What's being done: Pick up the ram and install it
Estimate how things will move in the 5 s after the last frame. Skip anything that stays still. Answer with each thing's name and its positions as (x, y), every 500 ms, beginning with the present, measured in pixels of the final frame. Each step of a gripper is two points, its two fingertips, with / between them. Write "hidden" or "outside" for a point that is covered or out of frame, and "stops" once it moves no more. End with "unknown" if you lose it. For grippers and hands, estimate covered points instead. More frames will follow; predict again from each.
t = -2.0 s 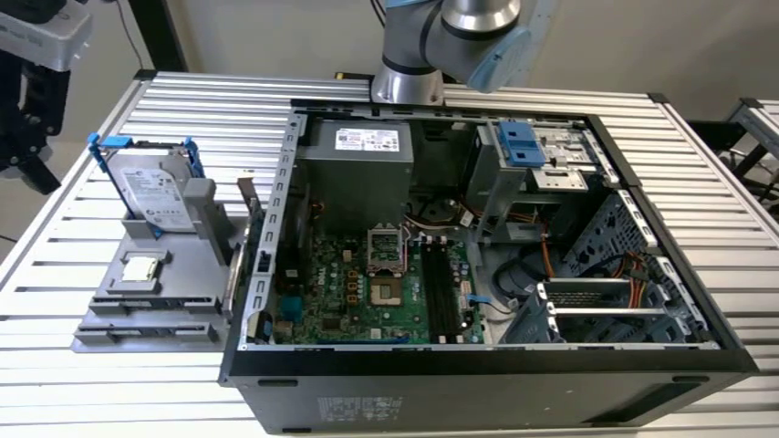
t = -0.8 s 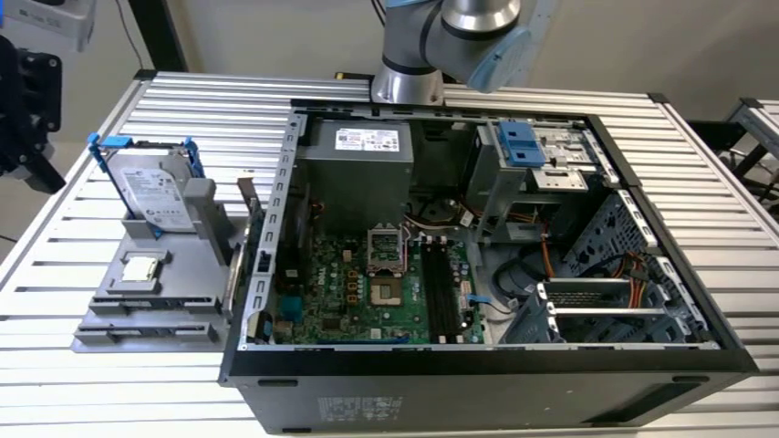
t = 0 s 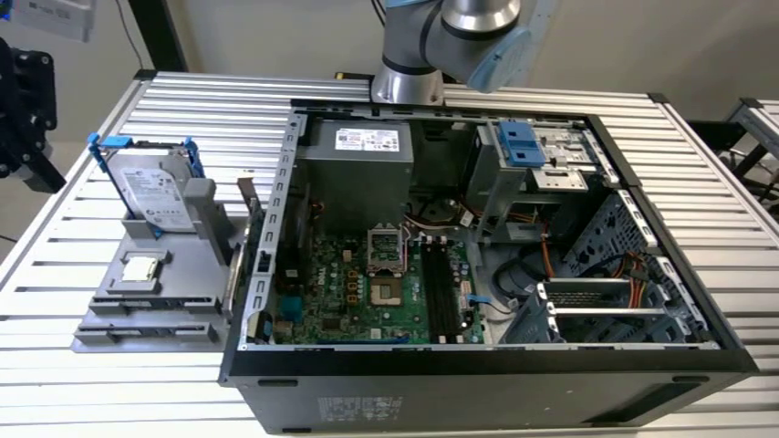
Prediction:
gripper: (54, 187)/(54, 187) (53, 187)/(53, 187) (52, 187)/(52, 187) (51, 187)/(51, 187) (51, 187)/(51, 187) (51, 187)/(51, 187) (51, 187)/(51, 187) (60, 141)/(22, 217) stops

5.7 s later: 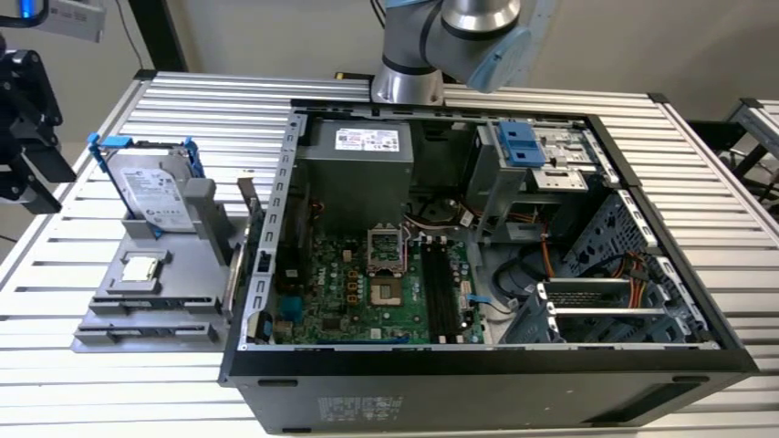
gripper: (69, 151)/(32, 226) (72, 154)/(36, 230) (76, 159)/(41, 234) (79, 164)/(45, 238) (83, 168)/(50, 243) (86, 173)/(54, 248) (89, 178)/(59, 252) (92, 182)/(63, 256) (96, 187)/(67, 260) (98, 192)/(70, 266) (100, 197)/(72, 271)

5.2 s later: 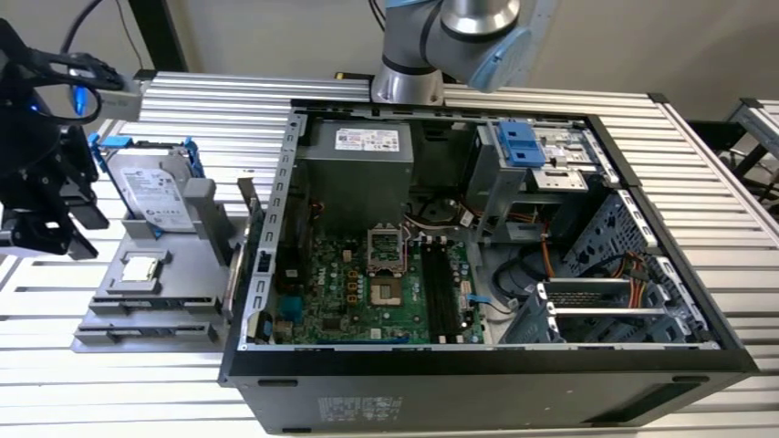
gripper: (101, 199)/(73, 273) (102, 204)/(75, 278) (104, 210)/(77, 284) (105, 215)/(78, 289) (106, 220)/(80, 294) (108, 223)/(82, 297) (110, 227)/(84, 301) (112, 231)/(86, 305) (114, 235)/(89, 309) (116, 240)/(92, 313) (118, 244)/(93, 318)

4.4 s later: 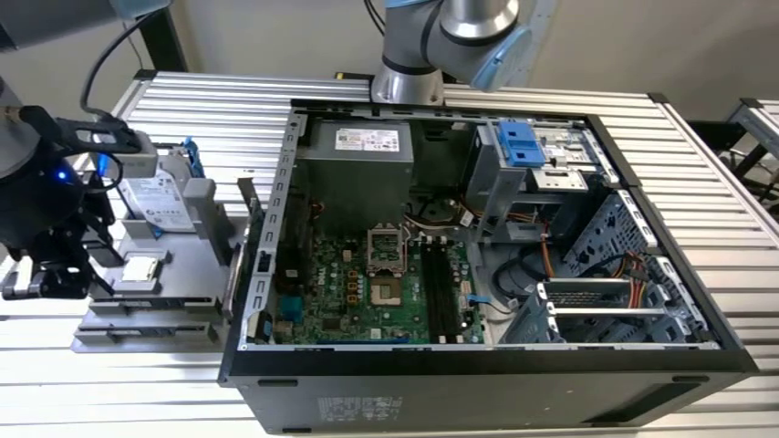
gripper: (116, 239)/(91, 312) (118, 244)/(93, 317) (119, 247)/(94, 321) (121, 250)/(96, 324) (122, 251)/(97, 324) (122, 252)/(98, 325) (124, 256)/(100, 328) (126, 260)/(102, 333) (128, 264)/(104, 337) (129, 268)/(106, 341) (131, 271)/(108, 343)

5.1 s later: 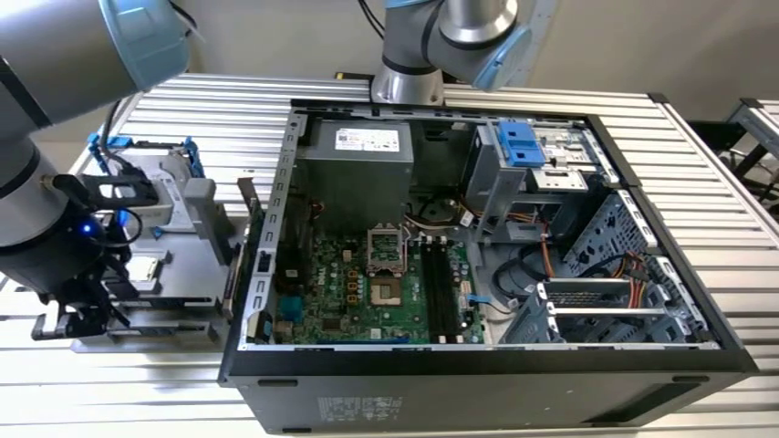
gripper: (131, 272)/(109, 344) (133, 275)/(111, 347) (136, 278)/(114, 350) (137, 282)/(115, 354) (137, 286)/(115, 358) stops

